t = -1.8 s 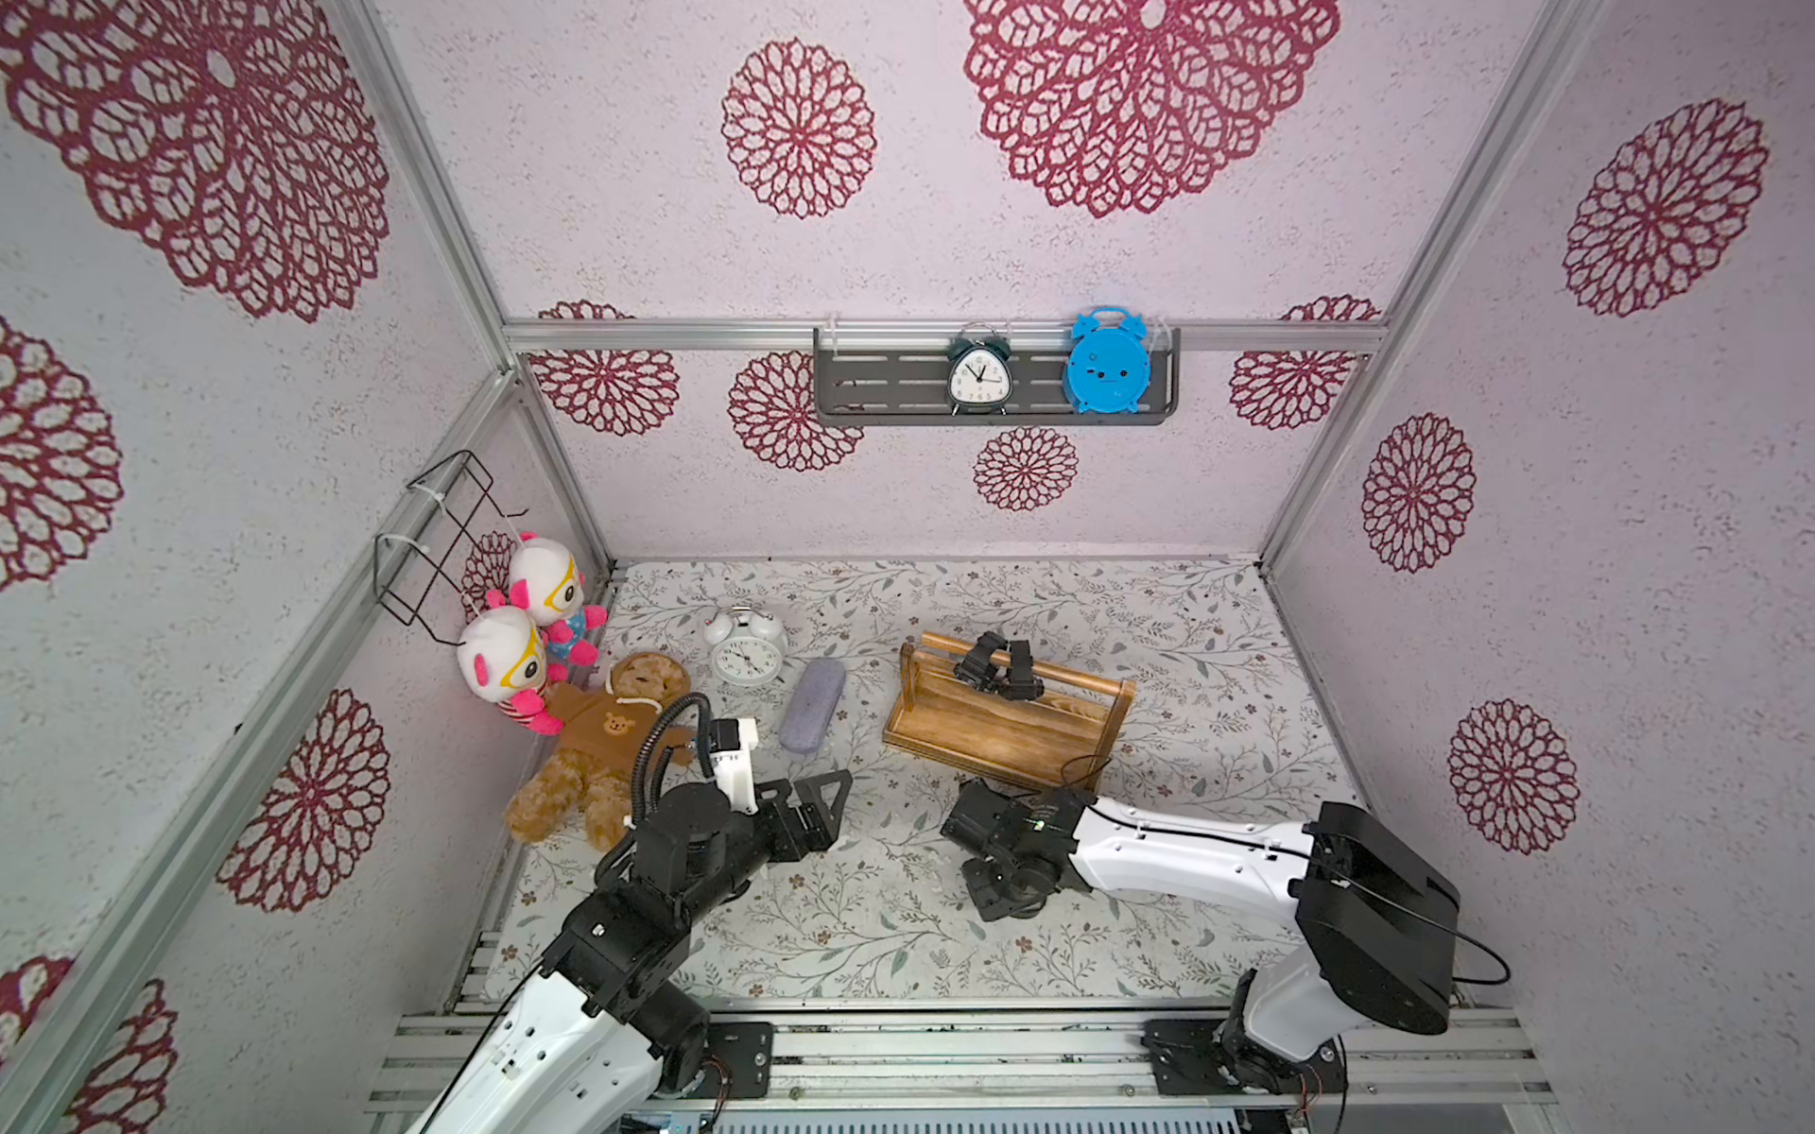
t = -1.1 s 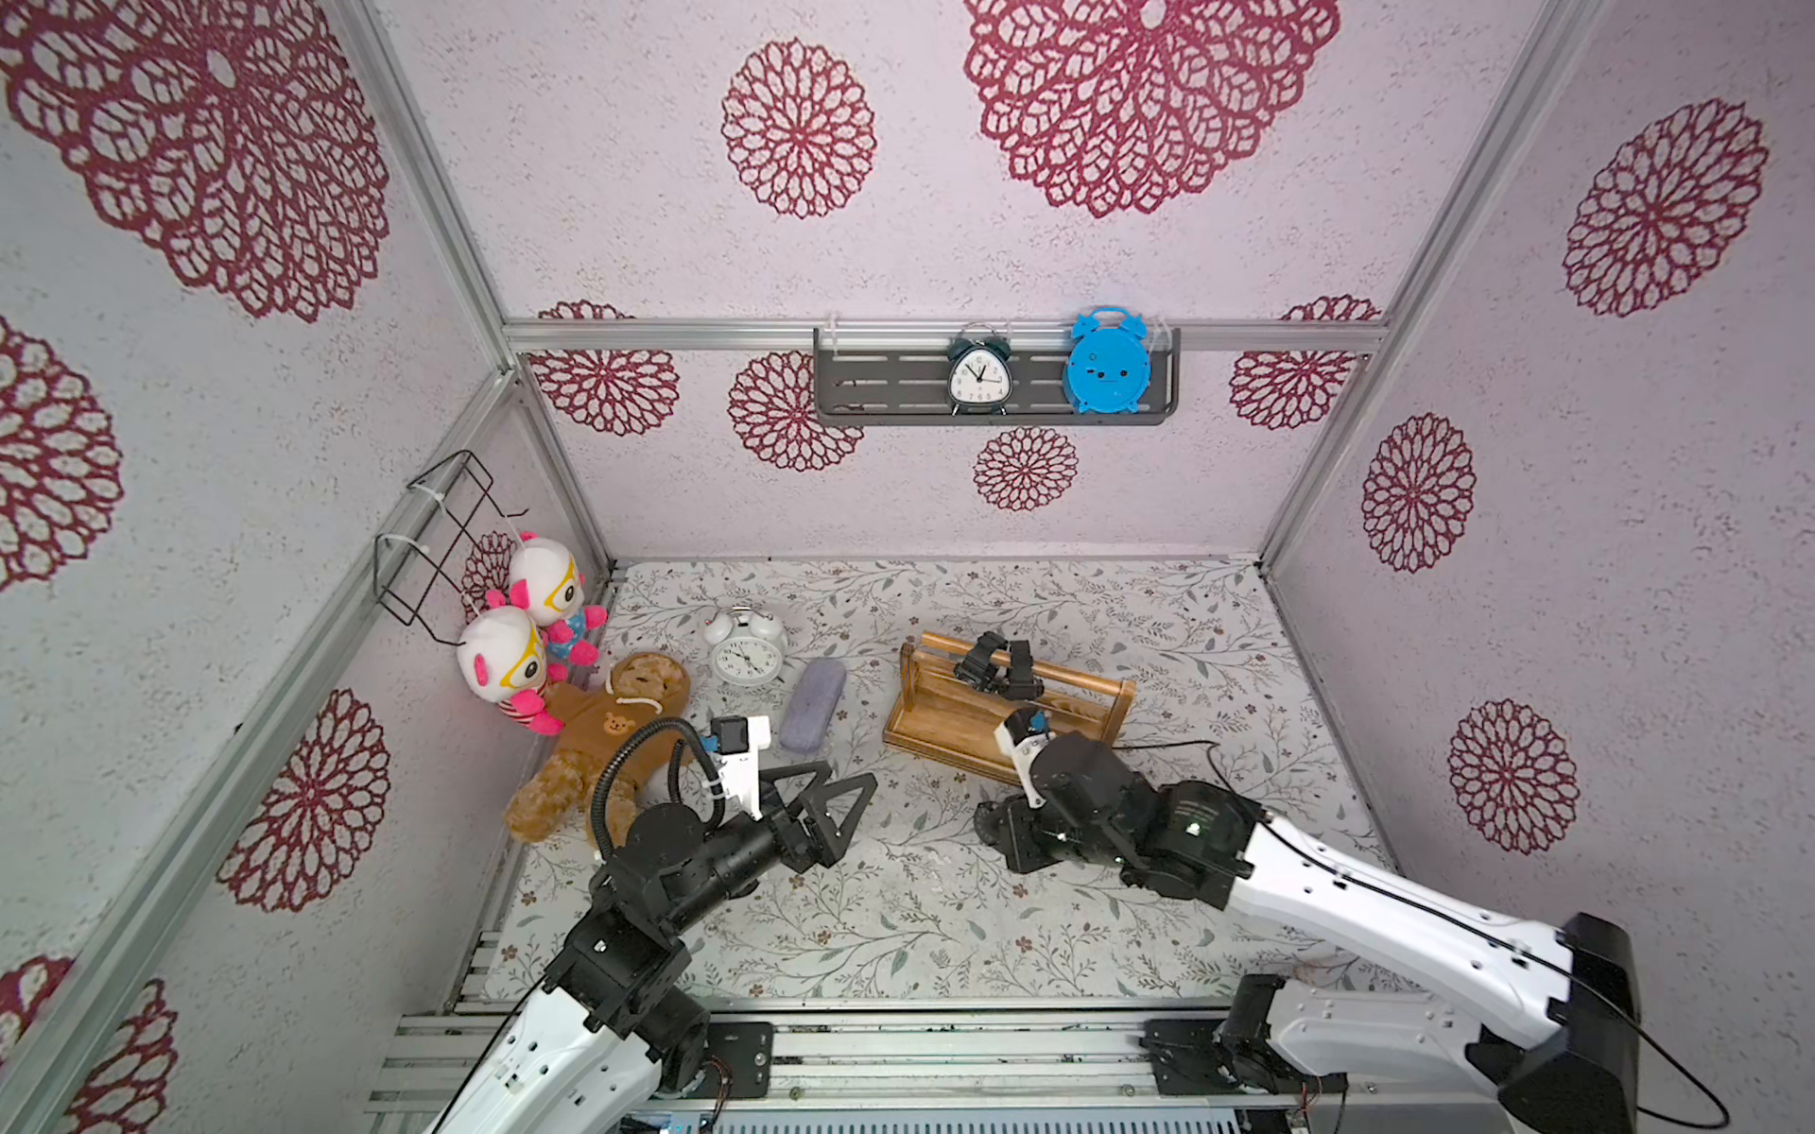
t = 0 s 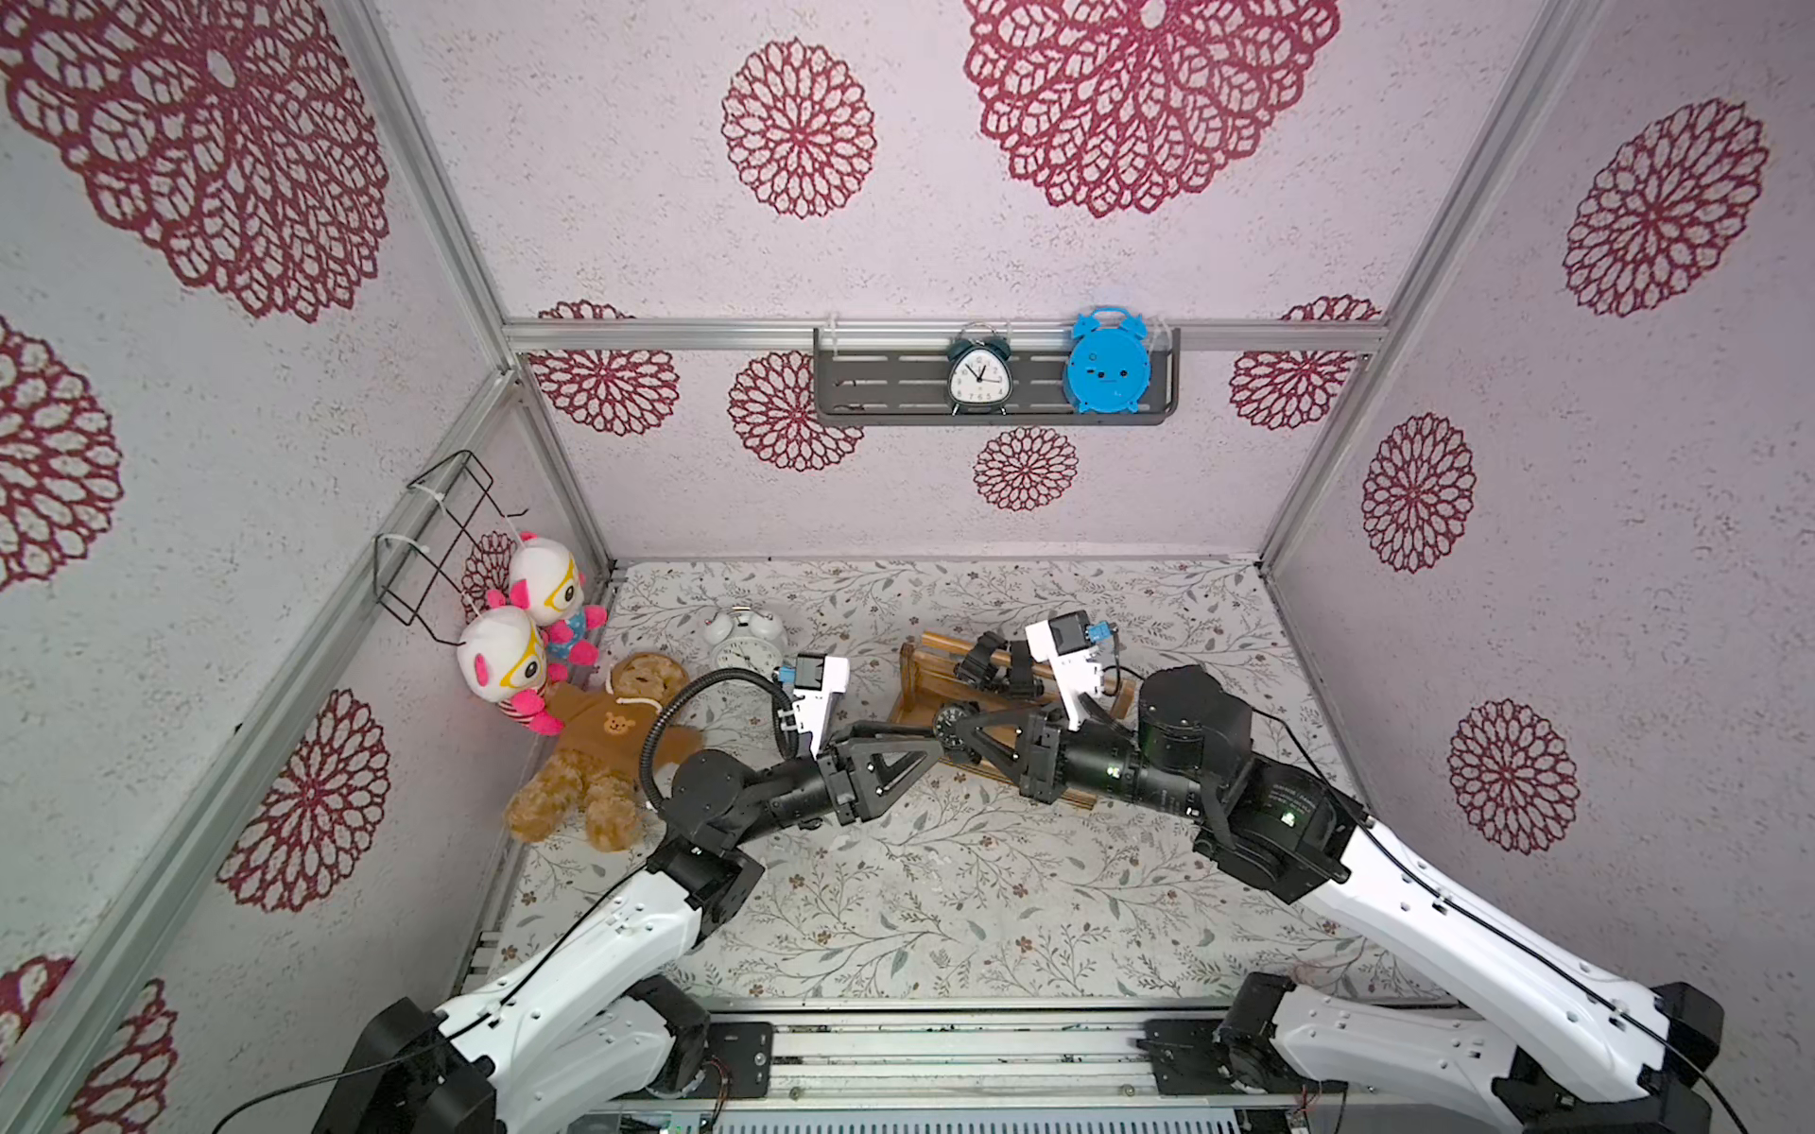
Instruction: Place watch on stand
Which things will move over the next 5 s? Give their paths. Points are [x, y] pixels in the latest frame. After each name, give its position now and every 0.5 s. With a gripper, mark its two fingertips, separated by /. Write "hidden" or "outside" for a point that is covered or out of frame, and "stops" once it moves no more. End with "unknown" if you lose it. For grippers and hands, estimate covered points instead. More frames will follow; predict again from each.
black wristwatch: [956, 731] [950, 737] [950, 739] [948, 740] [945, 738] [946, 739] [933, 706] [914, 659] [906, 635] [915, 635] [925, 638]
robot's left gripper: [937, 733]/[940, 747] [943, 728]/[942, 742] [942, 729]/[940, 740] [944, 727]/[942, 734] [945, 724]/[944, 727] [944, 721]/[943, 725] [884, 677]/[885, 678] [898, 656]/[899, 655] [908, 619]/[907, 617] [922, 633]/[922, 632] [937, 630]/[938, 629]
robot's right gripper: [963, 725]/[966, 723] [957, 728]/[961, 726] [955, 728]/[959, 726] [952, 729]/[955, 727] [955, 727]/[958, 725] [953, 730]/[980, 716] [1042, 727]/[1081, 716] [1068, 750]/[1111, 741] [1086, 755]/[1127, 746] stops

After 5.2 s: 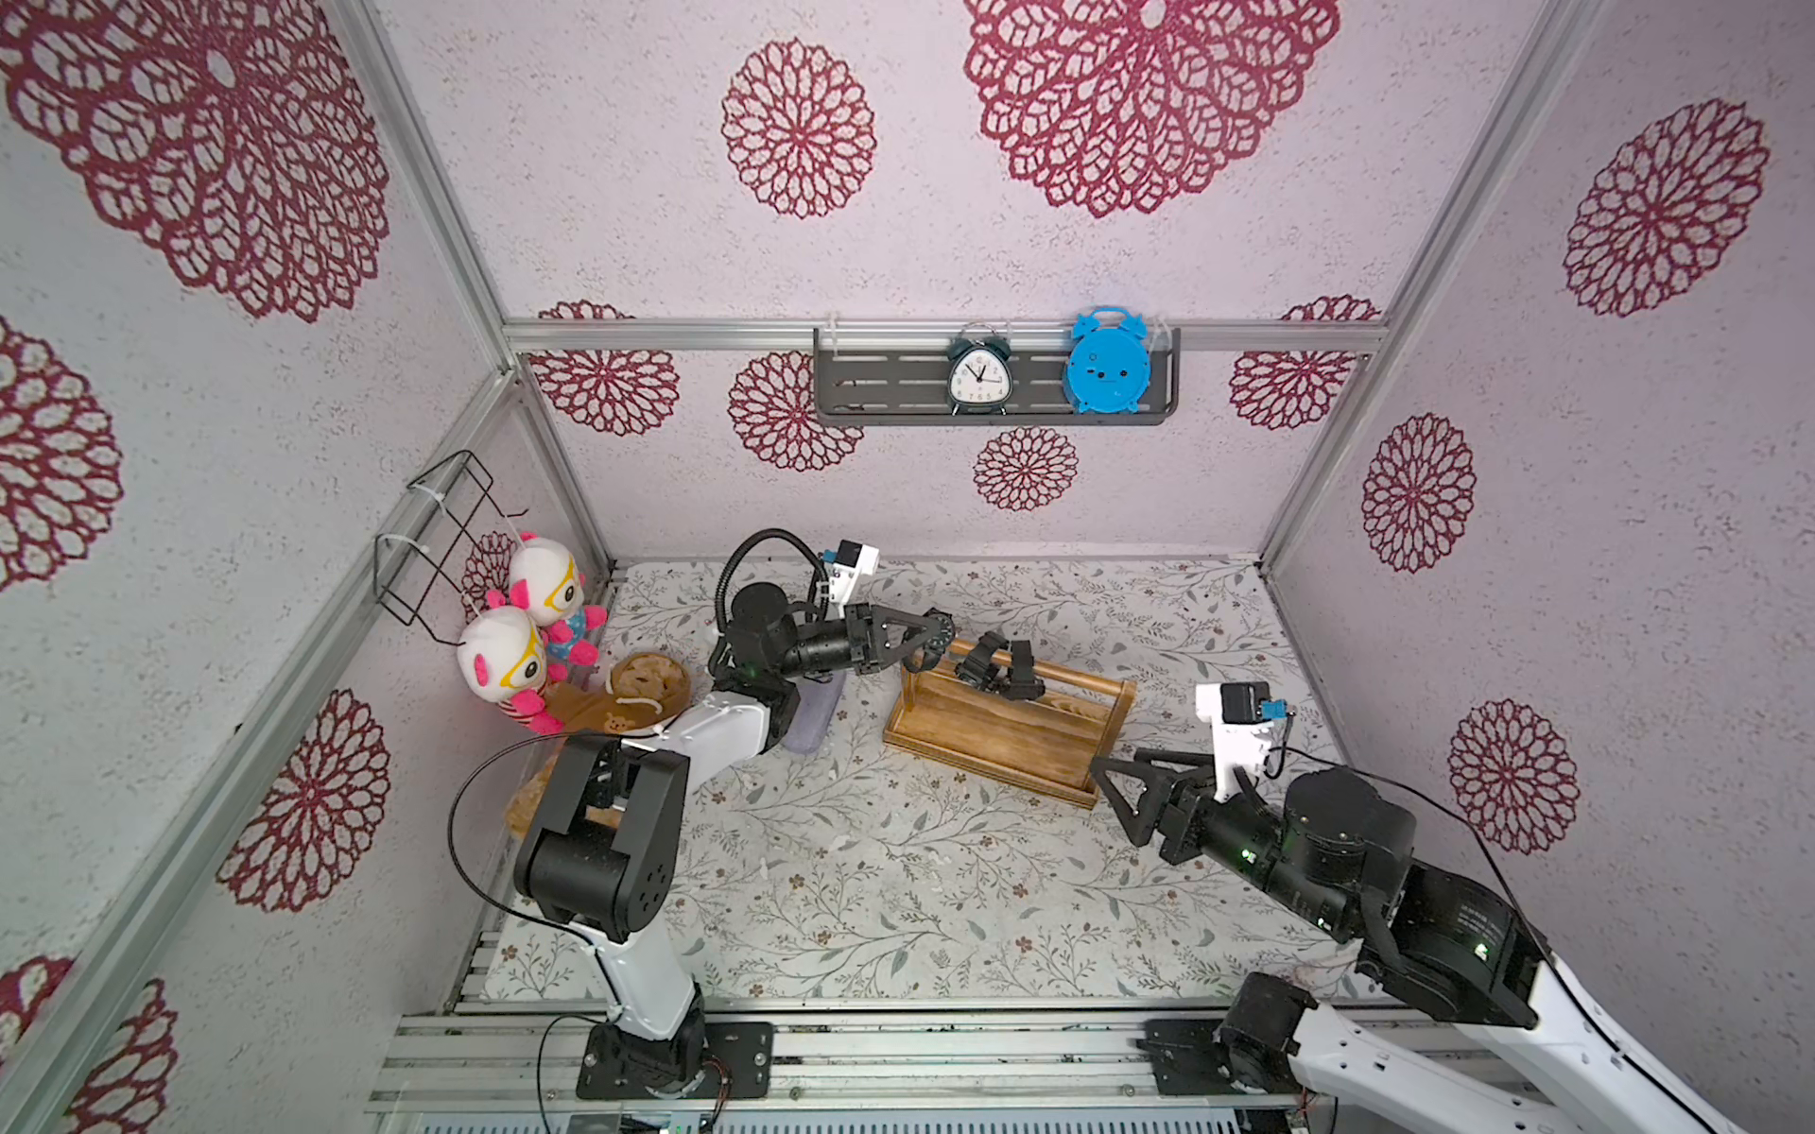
robot's left gripper: [938, 629]/[938, 627] [930, 633]/[931, 632] [915, 629]/[916, 628] [916, 630]/[917, 629] [931, 628]/[931, 626] [929, 639]/[930, 638] [945, 649]/[947, 648] [956, 651]/[958, 650] [943, 658]/[972, 652] [910, 632]/[953, 640] [797, 641]/[865, 660]

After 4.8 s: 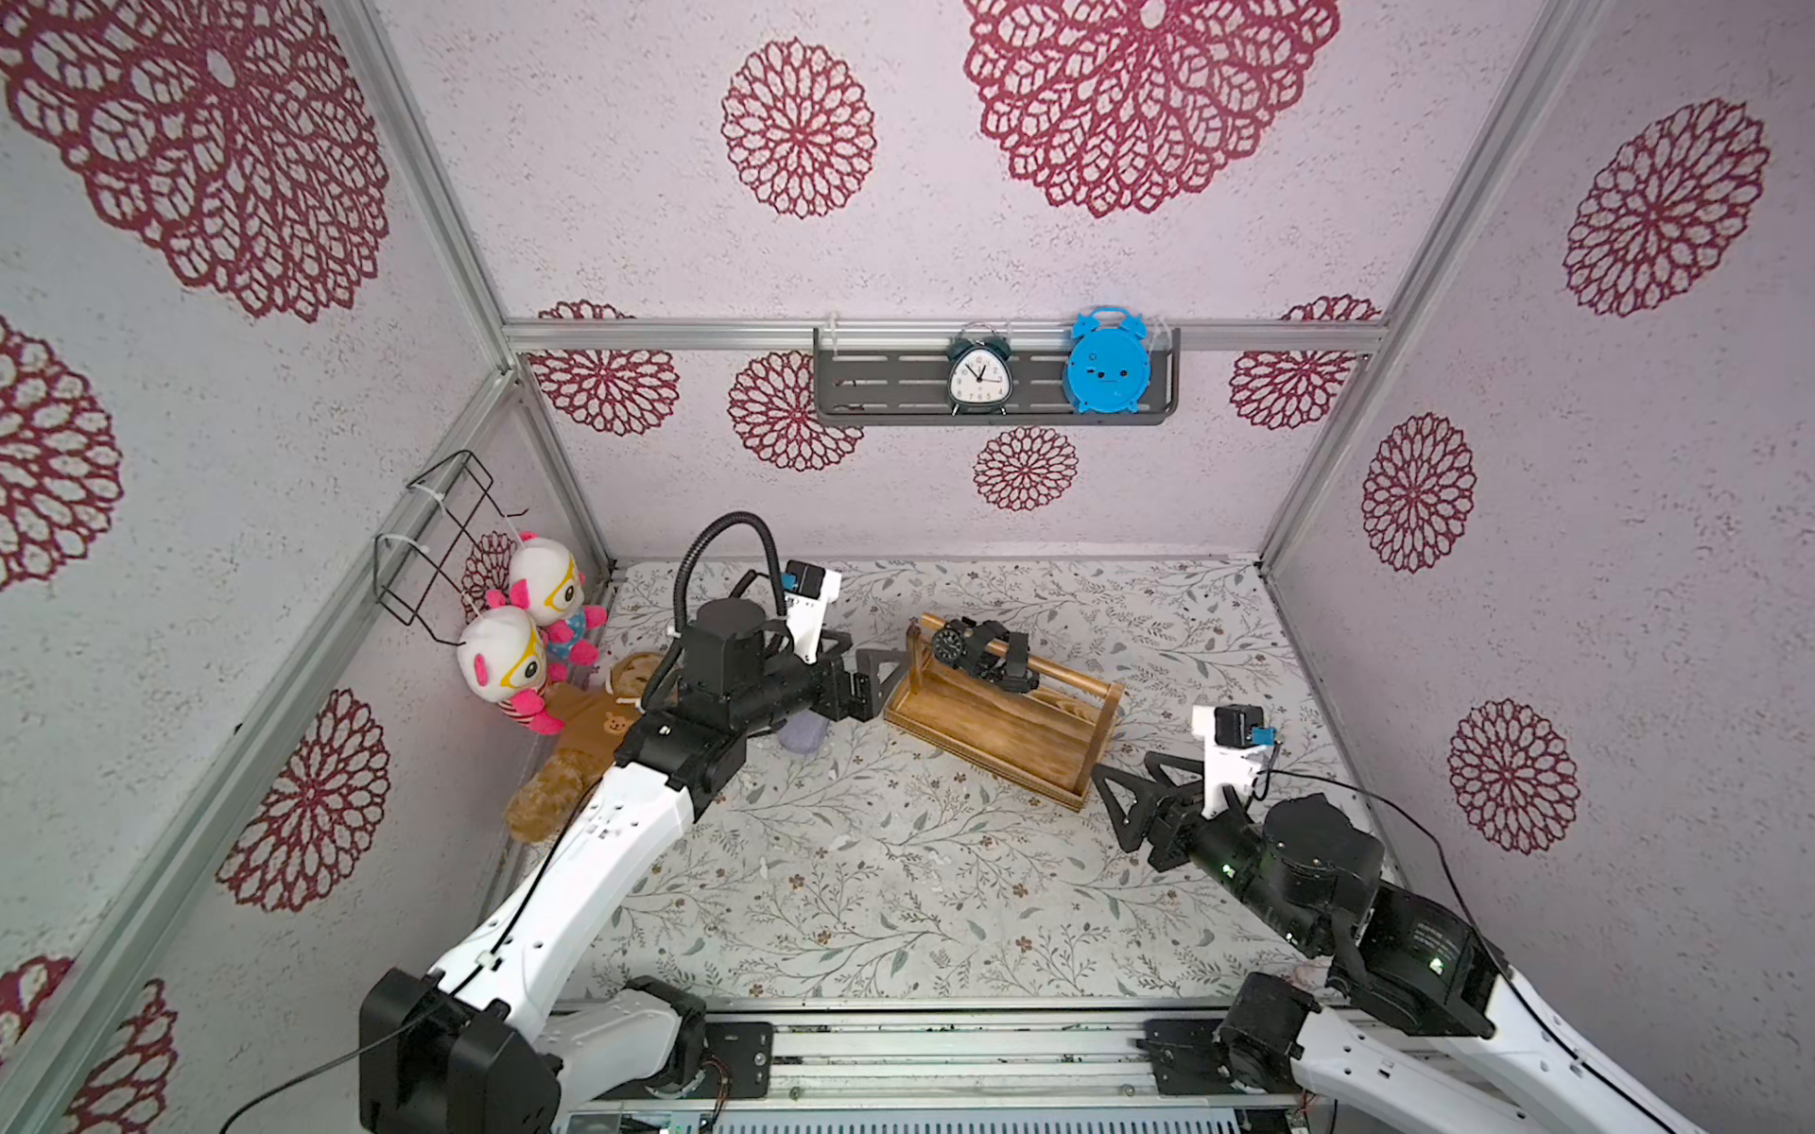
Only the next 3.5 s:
robot's left gripper: [849, 638]/[907, 658] [683, 683]/[761, 677] [601, 706]/[675, 679] [565, 701]/[640, 670] [577, 708]/[650, 679] [610, 717]/[680, 695] [630, 696]/[700, 681] [632, 704]/[704, 689]
robot's right gripper: [1092, 770]/[1142, 758] [1137, 754]/[1225, 748] [1219, 761]/[1300, 785] [1184, 723]/[1261, 738] stops

